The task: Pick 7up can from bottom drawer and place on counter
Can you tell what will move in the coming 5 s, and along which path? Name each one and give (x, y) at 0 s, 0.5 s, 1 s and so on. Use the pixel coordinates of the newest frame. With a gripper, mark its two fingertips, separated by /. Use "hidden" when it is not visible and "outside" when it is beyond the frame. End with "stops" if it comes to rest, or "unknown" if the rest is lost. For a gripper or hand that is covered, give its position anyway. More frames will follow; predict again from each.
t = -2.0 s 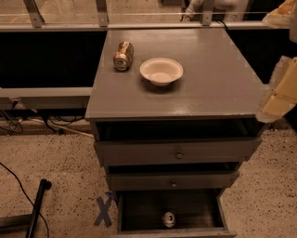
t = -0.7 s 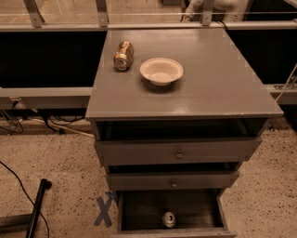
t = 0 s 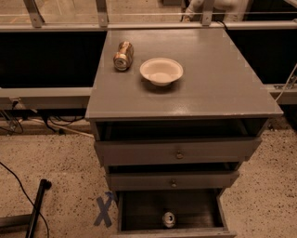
robot gripper: outside (266, 224)/(278, 236) (258, 189)/(241, 236) (242, 190)/(220, 236) (238, 187)/(213, 236) (213, 175)/(187, 230) (194, 169)/(167, 224) (192, 173)/(167, 227) (196, 182)/(172, 233) (203, 194)/(180, 236) (204, 201)/(182, 236)

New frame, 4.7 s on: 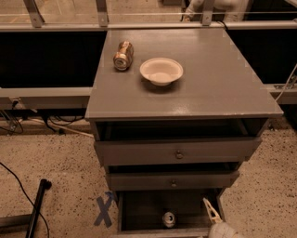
robot gripper: (204, 198)/(182, 236) (203, 202)/(183, 236) (202, 202)/(182, 236) (193, 205)/(178, 231) (186, 205)/(174, 230) (182, 204)/(169, 231) (177, 203)/(164, 232) (175, 204)/(164, 234) (172, 209)/(164, 228) (171, 210)/(164, 225) (169, 206)/(162, 221)

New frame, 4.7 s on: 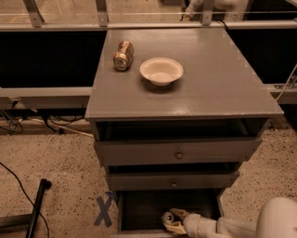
silver and green 7up can: (168, 219) (165, 214) (161, 210) (158, 207) (161, 207) (163, 203) (165, 200) (180, 192) (194, 183) (209, 163) (224, 142)
robot gripper: (170, 210)/(164, 224) (168, 204)/(162, 220) (165, 198)/(160, 216) (163, 194)/(158, 215) (165, 193)/(160, 216) (166, 189)/(161, 212) (169, 185)/(164, 209) (185, 176)/(182, 201) (198, 165)/(197, 193) (212, 143)/(215, 170) (227, 120)/(232, 147)

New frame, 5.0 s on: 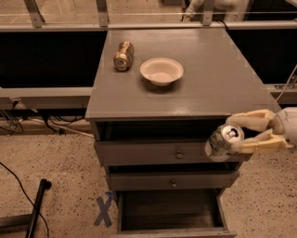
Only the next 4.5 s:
silver and green 7up can: (224, 142) (225, 128) (225, 114) (226, 102) (225, 94) (222, 89) (219, 86) (216, 85) (217, 86) (218, 87)
robot gripper: (227, 120)/(232, 147) (228, 105)/(233, 131) (229, 90)/(233, 114) (230, 77)/(233, 99) (229, 70)/(230, 88) (226, 65)/(226, 80) (223, 63)/(222, 77) (220, 62)/(219, 75) (225, 60)/(222, 79) (230, 58)/(226, 83)

